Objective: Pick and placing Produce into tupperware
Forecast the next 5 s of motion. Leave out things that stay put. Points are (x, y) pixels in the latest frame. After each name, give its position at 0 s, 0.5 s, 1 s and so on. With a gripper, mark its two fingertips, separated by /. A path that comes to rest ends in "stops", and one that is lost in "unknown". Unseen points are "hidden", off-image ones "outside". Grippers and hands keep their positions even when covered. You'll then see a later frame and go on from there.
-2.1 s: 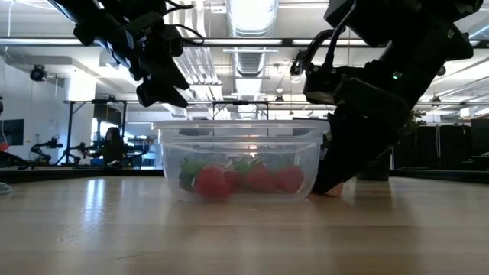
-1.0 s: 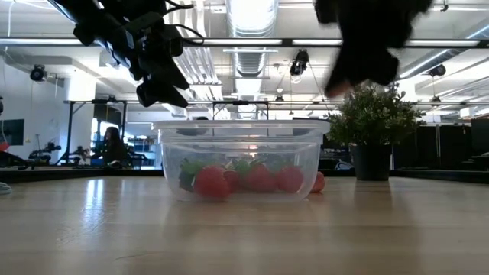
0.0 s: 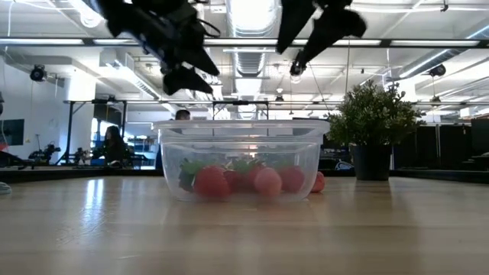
pink lychee: hidden hidden hidden hidden hidden hidden hidden (228, 81) (234, 122) (240, 135) (245, 147)
robot's left gripper: (212, 94)/(217, 79) (231, 142)/(241, 137) (237, 167)/(246, 165) (240, 170)/(249, 169) (240, 173)/(248, 173) (239, 173)/(244, 173) (255, 99)/(257, 95) (217, 94)/(217, 86) (228, 125)/(235, 115) (219, 119)/(225, 97) (193, 127)/(194, 111)
robot's right gripper: (279, 54)/(299, 64) (299, 30)/(322, 43) (300, 31)/(323, 44) (299, 32)/(323, 44) (301, 33)/(324, 44) (301, 33)/(323, 44) (302, 34)/(324, 44) (326, 35)/(339, 40) (377, 13)/(383, 23) (405, 85)/(396, 90) (375, 168)/(363, 168)

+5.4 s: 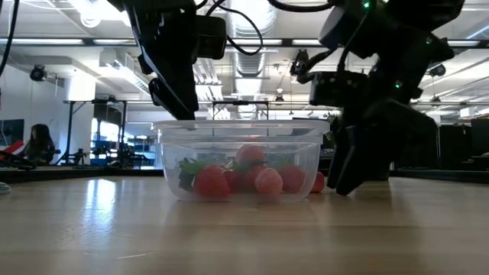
red lychee: (314, 182) (314, 182) (312, 181) (310, 143) (308, 96) hidden hidden hidden hidden hidden hidden
robot's left gripper: (192, 127)/(192, 112) (192, 127)/(193, 113) (194, 127)/(196, 114) (195, 128)/(197, 114) (201, 124)/(204, 110) (189, 87)/(194, 72) (195, 98)/(205, 90) (221, 144)/(235, 136) (226, 166)/(238, 163) (222, 173)/(234, 170) (228, 171)/(237, 170)
robot's right gripper: (339, 194)/(330, 187) (317, 190)/(310, 183) (308, 186)/(304, 181) (315, 191)/(312, 188) (312, 114)/(310, 117) (267, 95)/(266, 105) (283, 64)/(290, 72) (315, 46)/(329, 54) (316, 53)/(333, 60) stops

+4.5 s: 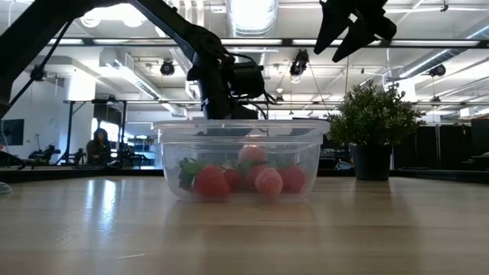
pale pink lychee: (268, 183) (268, 183) (268, 183) (268, 183) (268, 183) (268, 183) (287, 174) (301, 169) (301, 169) (314, 173) (322, 174)
yellow lemon: hidden hidden hidden hidden (238, 66) (235, 81) (238, 137) (241, 168) (241, 168) (246, 167) (249, 167)
clear plastic container: (241, 160) (241, 160) (241, 160) (241, 160) (241, 160) (241, 160) (241, 160) (241, 160) (241, 160) (249, 159) (254, 159)
robot's left gripper: (222, 173)/(234, 170) (228, 171)/(237, 170) (227, 172)/(236, 171) (228, 172)/(236, 171) (238, 98)/(244, 88) (227, 96)/(240, 77) (223, 107)/(243, 81) (217, 109)/(237, 87) (204, 131)/(217, 124) (203, 157)/(215, 152) (212, 156)/(226, 149)
robot's right gripper: (316, 54)/(333, 61) (317, 55)/(334, 62) (317, 55)/(334, 62) (318, 55)/(335, 62) (320, 57)/(334, 63) (328, 68)/(338, 73) (317, 67)/(329, 76) (308, 61)/(321, 73) (302, 60)/(317, 73) (300, 68)/(318, 79) (303, 73)/(321, 84)

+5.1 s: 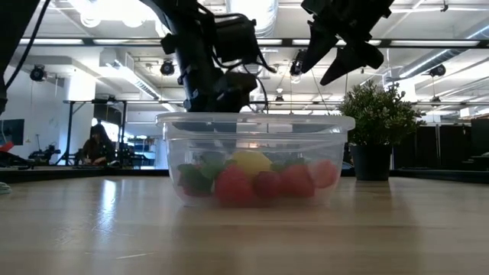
red strawberry: hidden hidden hidden hidden hidden hidden (228, 118) (228, 96) (196, 162) stops
robot's left gripper: (212, 160)/(228, 153) (207, 180)/(224, 175) (215, 179)/(228, 175) (214, 182)/(224, 181) (208, 188)/(217, 187) (206, 188)/(212, 188) (224, 145)/(228, 142) (231, 108)/(236, 100) (225, 117)/(243, 90) (193, 66)/(200, 47) (172, 75)/(177, 62)
robot's right gripper: (303, 74)/(321, 84) (303, 74)/(321, 85) (304, 74)/(321, 85) (304, 75)/(321, 85) (305, 76)/(322, 86) (305, 76)/(322, 86) (305, 76)/(322, 86) (306, 77)/(323, 88) (306, 90)/(325, 104) (284, 150)/(306, 158) (259, 174)/(282, 178)

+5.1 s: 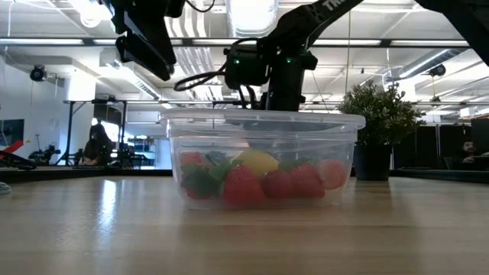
red strawberry: hidden hidden hidden (296, 90) (295, 166) stops
robot's left gripper: (168, 78)/(173, 65) (166, 82)/(170, 70) (167, 82)/(172, 70) (174, 84)/(181, 72) (173, 93)/(189, 81) (203, 142)/(223, 131) (230, 172)/(252, 163) (230, 179)/(251, 172) (224, 180)/(244, 177) (223, 180)/(235, 179) (233, 117)/(242, 111)
robot's right gripper: (258, 178)/(281, 181) (267, 182)/(282, 183) (268, 153)/(274, 154) (285, 92)/(290, 101) (271, 76)/(285, 90) (278, 22)/(297, 39) (292, 34)/(312, 48) (295, 41)/(315, 53) (297, 45)/(316, 55) stops

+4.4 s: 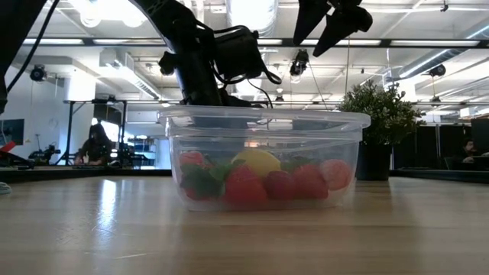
small yellow banana: hidden hidden (240, 99) (244, 144) (245, 153) stops
robot's left gripper: (222, 180)/(236, 179) (230, 136)/(240, 132) (233, 100)/(244, 82) (233, 103)/(253, 78) (182, 69)/(194, 50) (150, 44)/(155, 24) (130, 68)/(135, 50) (123, 90)/(130, 80) (125, 98)/(130, 90) stops
robot's right gripper: (295, 46)/(315, 56) (295, 47)/(315, 56) (297, 48)/(316, 57) (298, 48)/(316, 57) (299, 59)/(316, 67) (268, 93)/(280, 108) (243, 151)/(256, 159) (246, 173)/(255, 175) (247, 185)/(255, 184) (243, 183)/(252, 181) (240, 157)/(245, 160)

